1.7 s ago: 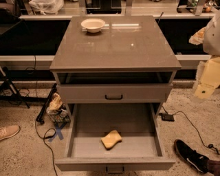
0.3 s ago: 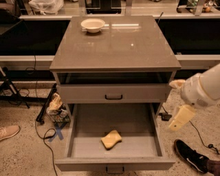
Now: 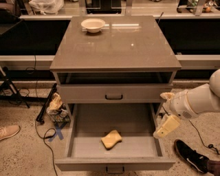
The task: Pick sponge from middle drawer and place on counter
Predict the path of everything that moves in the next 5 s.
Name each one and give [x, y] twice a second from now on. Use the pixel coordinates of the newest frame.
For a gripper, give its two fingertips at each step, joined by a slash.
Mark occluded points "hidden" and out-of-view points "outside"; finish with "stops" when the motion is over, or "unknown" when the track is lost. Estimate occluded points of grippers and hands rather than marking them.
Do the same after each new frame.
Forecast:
robot gripper: [155, 136]/[161, 95] [152, 139]/[158, 98] [145, 142]/[152, 105] [136, 143]/[141, 110] [128, 145]/[134, 115] [123, 147]/[129, 117] [120, 148]/[124, 118] [117, 150]/[120, 119] [115, 151]/[117, 122] [112, 151]/[113, 124] [112, 149]/[113, 128]

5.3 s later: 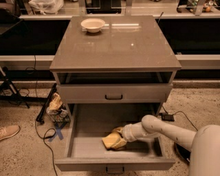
yellow sponge: [112, 140] [119, 138] [130, 135] [132, 129] [140, 118] [146, 108] [147, 101] [149, 81] [147, 58] [139, 42] [130, 31]
robot gripper: [112, 147]/[113, 131] [120, 146]/[120, 129] [132, 144]/[130, 125] [134, 137]/[131, 119] [142, 127]/[139, 107] [148, 118]/[146, 97] [148, 111]/[147, 90] [149, 91]/[149, 69] [146, 69]/[148, 46] [136, 52]/[142, 30] [126, 42]/[133, 21]

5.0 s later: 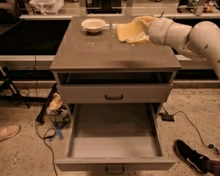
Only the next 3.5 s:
yellow sponge: [130, 31] [123, 30] [119, 32] [119, 34] [119, 32] [120, 33] [119, 43] [118, 43]
robot gripper: [126, 42]/[133, 21] [120, 39]/[126, 20] [116, 40]/[122, 23] [115, 41]/[122, 25] [115, 40]/[123, 23] [116, 40]/[127, 19] [116, 47]/[136, 13] [121, 44]/[144, 10]

